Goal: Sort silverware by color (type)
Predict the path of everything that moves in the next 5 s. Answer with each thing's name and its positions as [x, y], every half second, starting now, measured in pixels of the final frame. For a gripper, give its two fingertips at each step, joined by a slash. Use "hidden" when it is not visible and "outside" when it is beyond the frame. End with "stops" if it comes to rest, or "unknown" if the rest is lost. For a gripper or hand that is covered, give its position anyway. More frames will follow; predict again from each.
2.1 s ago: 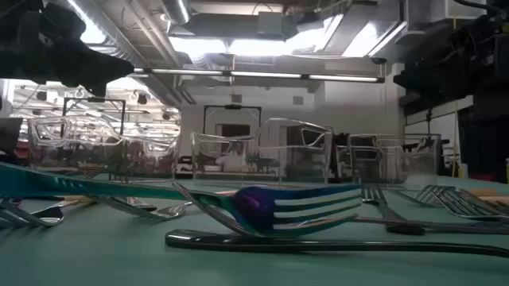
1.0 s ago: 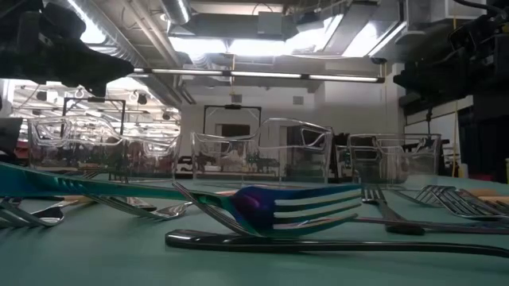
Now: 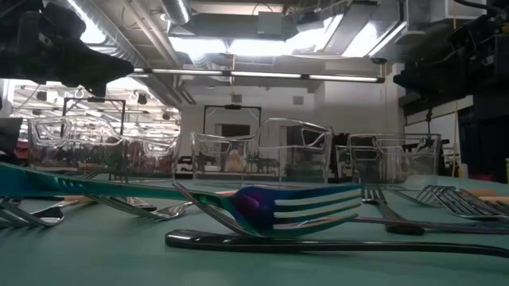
robot's right gripper: [401, 77]/[395, 81] [402, 77]/[395, 81] [402, 59]/[395, 68] [397, 55]/[392, 67] [403, 36]/[396, 49] [401, 11]/[393, 24] [401, 32]/[394, 43] [408, 72]/[400, 84] [450, 130]/[435, 135] [465, 173]/[446, 173] [467, 201]/[448, 198]

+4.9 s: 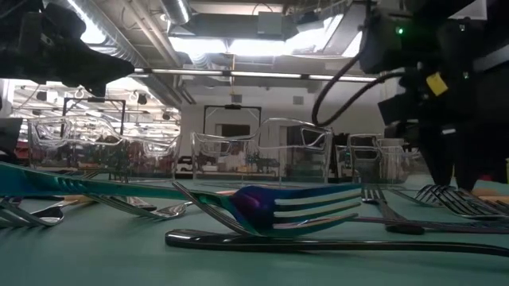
wooden-handled fork: [460, 195] [460, 195] [455, 193] [455, 193] [457, 158] [448, 106] [420, 83] [394, 90] [383, 105] [385, 149] [390, 168]
robot's right gripper: [465, 196]/[446, 194] [466, 205]/[453, 203] [464, 205]/[457, 204] [468, 203]/[461, 202] [466, 166]/[459, 166] [439, 109]/[433, 110] [405, 83]/[402, 84] [379, 91]/[379, 92] [375, 107]/[377, 108] [374, 147]/[377, 148] [378, 165]/[380, 166]

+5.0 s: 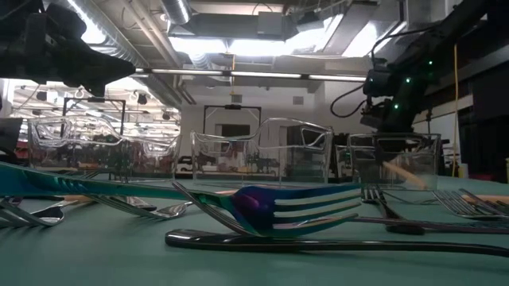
wooden-handled fork: [390, 168] [392, 180] stops
robot's right gripper: [378, 165]/[380, 166] [376, 182]/[379, 182] [379, 183]/[381, 183] [379, 183]/[382, 183] [376, 183]/[386, 184] [372, 172]/[382, 173] [354, 122]/[361, 130] [353, 67]/[351, 79] [373, 39]/[362, 58] [413, 26]/[390, 47] [482, 85]/[444, 98]

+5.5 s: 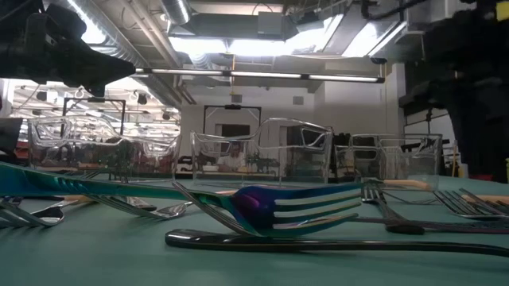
wooden-handled fork: [498, 206] [498, 206] [498, 206] [498, 205] [499, 205] [500, 204] [501, 175] [494, 103] [466, 56] [413, 58] [398, 80]
robot's right gripper: outside/[472, 156] outside/[507, 186] outside/[504, 200] outside outside outside outside outside [469, 60]/[465, 61] [401, 67]/[400, 68] [387, 89]/[387, 89]

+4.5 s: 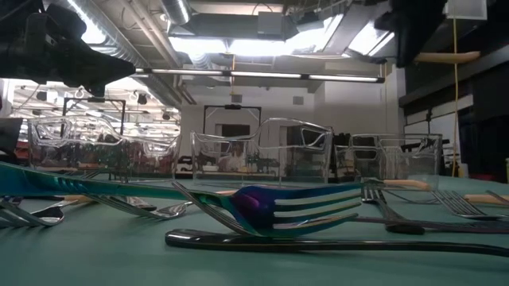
wooden-handled fork: [413, 58] [398, 80] [387, 114] [387, 146] [388, 161] [389, 169] [393, 176] [393, 177] [389, 181] stops
robot's left gripper: [135, 71]/[133, 68] [135, 71]/[133, 68] [135, 71]/[133, 68] [135, 71]/[133, 68] [135, 71]/[133, 68] [135, 71]/[133, 68] [135, 71]/[133, 68] [135, 71]/[133, 68] [135, 71]/[133, 68] [135, 71]/[133, 68] [133, 31]/[131, 27]
robot's right gripper: [401, 67]/[400, 68] [387, 89]/[387, 89] [370, 118]/[370, 119] [372, 151]/[373, 152] [372, 159]/[373, 160] [375, 174]/[376, 174] [381, 182]/[382, 182] [380, 182]/[381, 182] [377, 181]/[384, 182] [372, 173]/[380, 174] [360, 125]/[367, 128]

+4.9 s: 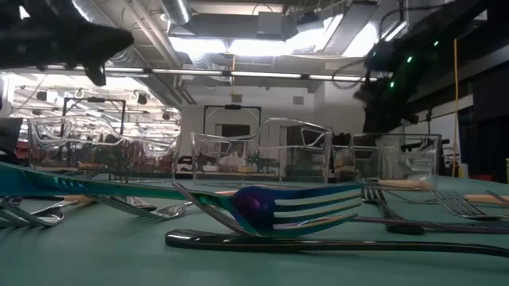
dark metal fork: [33, 190] [33, 190] [33, 190] [33, 190] [33, 190] [33, 190] [33, 190] [33, 190] [29, 190] [16, 161] [84, 94]
robot's left gripper: [134, 38]/[132, 34] [138, 11]/[136, 6] outside [86, 59]/[83, 54] [1, 125]/outside outside outside outside outside outside [70, 79]/[69, 78]
robot's right gripper: [363, 136]/[371, 138] [349, 91]/[352, 97] [350, 74]/[350, 82] [354, 69]/[352, 77] stops

